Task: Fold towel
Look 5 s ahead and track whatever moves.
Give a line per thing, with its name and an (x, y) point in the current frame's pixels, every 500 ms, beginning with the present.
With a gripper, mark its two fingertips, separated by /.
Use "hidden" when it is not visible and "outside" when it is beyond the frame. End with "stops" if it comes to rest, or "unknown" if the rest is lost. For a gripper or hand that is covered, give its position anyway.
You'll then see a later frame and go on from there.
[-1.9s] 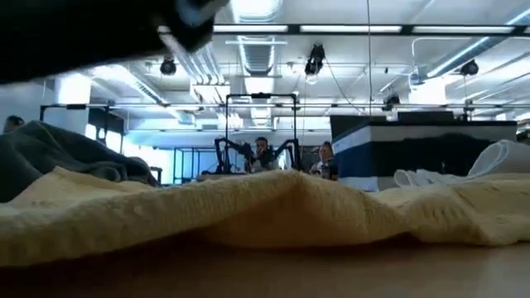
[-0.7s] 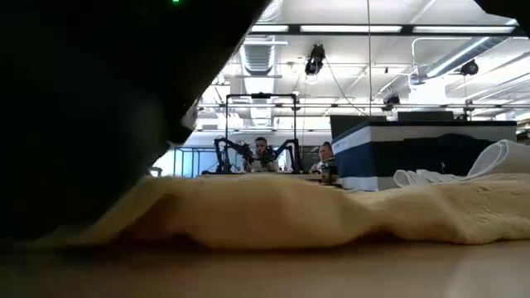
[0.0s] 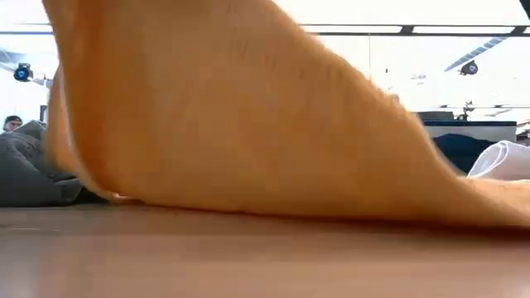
yellow towel: (248, 128) (253, 126) (232, 126) (207, 136) (261, 128) (202, 142) (195, 145) (195, 145) (191, 145) (204, 139) (224, 164)
left gripper: outside (106, 149)/(99, 4) (83, 141)/(70, 58) (75, 161)/(66, 91) (98, 164)/(89, 103) outside outside outside outside outside outside

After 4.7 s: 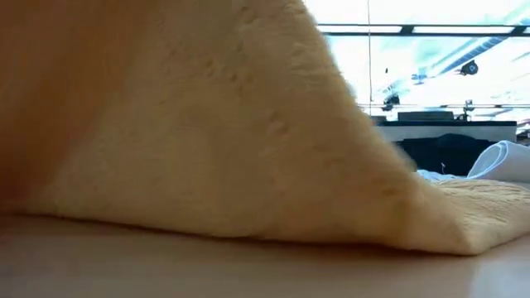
yellow towel: (211, 137) (232, 182) (253, 227) (260, 238) (265, 240) stops
left gripper: outside outside outside outside outside outside (60, 151)/(71, 148) (62, 189)/(77, 186) (46, 202)/(63, 199) (43, 203)/(60, 200) (40, 203)/(52, 202)
right gripper: outside outside (278, 108)/(306, 107) (346, 146)/(387, 147) (431, 194)/(489, 197) (372, 146)/(402, 144) (333, 182)/(352, 191) (332, 193)/(350, 201) (325, 190)/(341, 196) stops

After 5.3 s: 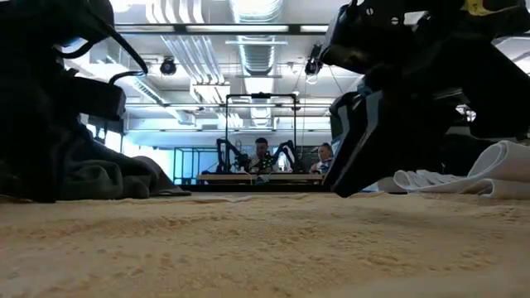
left gripper: (41, 203)/(53, 201) (43, 203)/(54, 201) (55, 172)/(65, 171) (58, 187)/(68, 185) (50, 180)/(76, 177) (0, 142)/(15, 137) (87, 167)/(104, 164) (124, 169)/(134, 166) (114, 172)/(126, 170) (83, 203)/(93, 199) (83, 203)/(93, 200)
right gripper: (325, 190)/(344, 197) (325, 190)/(342, 196) (330, 190)/(341, 197) (330, 190)/(341, 197) (339, 182)/(354, 189) (412, 142)/(454, 132) (286, 128)/(289, 131) (268, 184)/(275, 187) (272, 193)/(281, 195) stops

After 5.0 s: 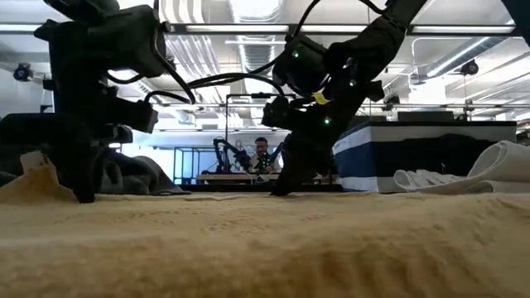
left gripper: (83, 203)/(93, 200) (108, 182)/(116, 180) (115, 170)/(123, 168) (111, 166)/(120, 163) (33, 169)/(58, 167) (0, 190)/(8, 182) (93, 158)/(104, 155) (93, 185)/(102, 181) (131, 132)/(138, 128) (136, 88)/(143, 84) outside
right gripper: (272, 194)/(281, 195) (279, 190)/(287, 192) (290, 172)/(297, 174) (305, 144)/(309, 147) (341, 175)/(352, 180) (432, 202)/(451, 205) (346, 149)/(352, 152) (353, 187)/(362, 190) (338, 139)/(345, 141) (364, 75)/(378, 78) (426, 79)/(441, 83)

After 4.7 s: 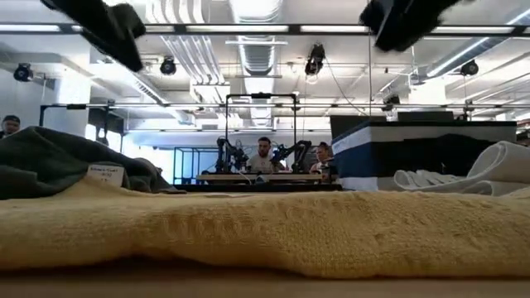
yellow towel: (265, 230) (265, 230) (265, 230) (265, 230) (265, 232) (265, 239) (265, 244) stops
right gripper: (378, 48)/(396, 50) (458, 100)/(470, 104) (522, 141)/(528, 147) outside outside outside outside outside outside outside outside

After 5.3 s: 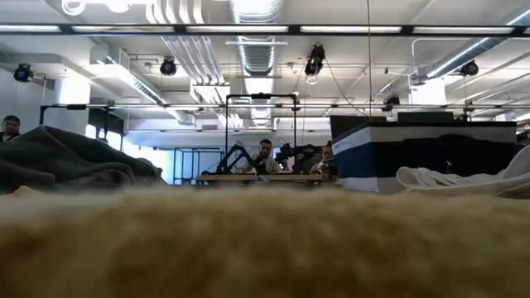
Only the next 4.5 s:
yellow towel: (265, 243) (265, 245) (269, 203) (266, 165) (262, 131) (241, 171) (233, 190) (228, 195) (228, 198) (228, 201)
right gripper: outside outside outside outside (479, 58)/(490, 60) (395, 143)/(404, 145) (363, 184)/(371, 185) (352, 178)/(361, 180) (338, 165)/(345, 168) (319, 174)/(327, 180)

